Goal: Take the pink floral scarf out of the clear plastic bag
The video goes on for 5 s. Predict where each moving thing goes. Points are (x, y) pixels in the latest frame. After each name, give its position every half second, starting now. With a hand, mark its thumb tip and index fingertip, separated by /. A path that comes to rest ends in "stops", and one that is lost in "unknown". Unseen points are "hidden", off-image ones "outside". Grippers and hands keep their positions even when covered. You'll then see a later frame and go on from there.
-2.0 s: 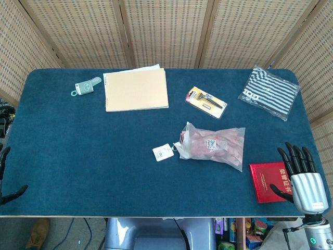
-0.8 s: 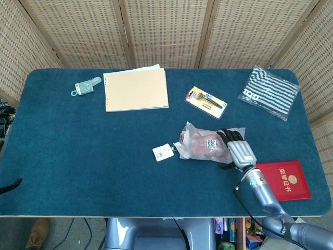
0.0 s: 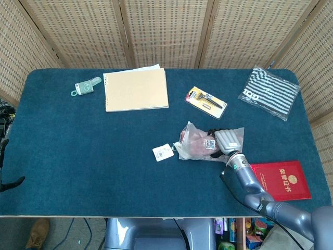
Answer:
pink floral scarf: (210, 145) (200, 148) (175, 152) (165, 151) (162, 153) (158, 155) (155, 156) (156, 156) (157, 156) (158, 155) (159, 154)
clear plastic bag: (211, 145) (203, 148) (178, 151) (169, 151) (166, 152) (161, 154) (159, 156) (159, 155) (161, 155) (162, 155) (164, 154)
left robot hand: (24, 178)/(8, 140) (29, 171)/(15, 133) (76, 146)/(76, 107) (121, 152)/(128, 129) (129, 152)/(135, 130) (128, 157)/(142, 133) (128, 158)/(143, 135) (129, 157)/(141, 138) (129, 157)/(140, 138) (130, 155)/(140, 139) (130, 154)/(140, 138)
right robot hand: (211, 156)/(208, 133) (203, 156)/(200, 137) (184, 159)/(175, 141) (174, 158)/(164, 141) (171, 159)/(161, 142) (166, 162)/(156, 145) (163, 163)/(154, 146) (164, 163)/(154, 145) (165, 163)/(155, 145) (166, 163)/(157, 145) (167, 163)/(159, 145)

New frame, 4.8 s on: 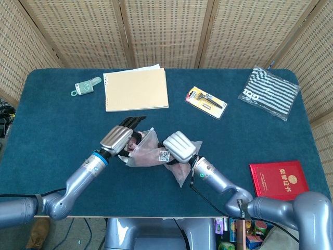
pink floral scarf: (159, 155) (160, 153) (159, 150) (160, 148) stops
clear plastic bag: (163, 155) (164, 153) (164, 151) (164, 148) (165, 147) stops
left robot hand: (130, 155)/(140, 139) (131, 153)/(140, 137) (134, 150)/(142, 136) (136, 147)/(142, 133) stops
right robot hand: (167, 164)/(158, 146) (168, 161)/(159, 144) (184, 161)/(172, 133) (211, 161)/(194, 132) (208, 167)/(206, 154) (184, 175)/(192, 170) (177, 174)/(183, 168) (173, 172)/(178, 166) (169, 171)/(174, 165) (168, 169)/(172, 163) (168, 169)/(171, 163)

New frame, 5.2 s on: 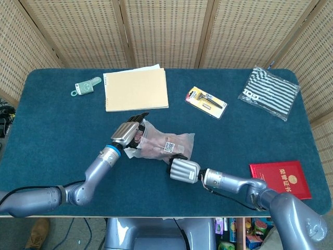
pink floral scarf: (161, 146) (161, 145) (161, 145) (160, 145) (157, 143) (152, 140) (140, 123) (104, 115) (100, 122) (95, 122) (95, 127)
clear plastic bag: (166, 146) (166, 145) (166, 144) (164, 144) (163, 143) (166, 141) (187, 131) (209, 124) (224, 125) (237, 124) (243, 127)
left robot hand: (138, 145)/(144, 131) (137, 145)/(143, 131) (137, 145)/(143, 130) (136, 144)/(141, 130) (132, 141)/(138, 127) (117, 130)/(123, 118) (68, 109)/(71, 96) (14, 97)/(16, 84) outside outside outside
right robot hand: (168, 169)/(171, 162) (167, 169)/(169, 162) (166, 169)/(169, 162) (167, 169)/(169, 162) (169, 168)/(172, 161) (184, 159)/(188, 151) (209, 144)/(214, 135) (230, 132)/(236, 124) (246, 128)/(253, 121) (261, 127)/(267, 121) (269, 133)/(269, 120)

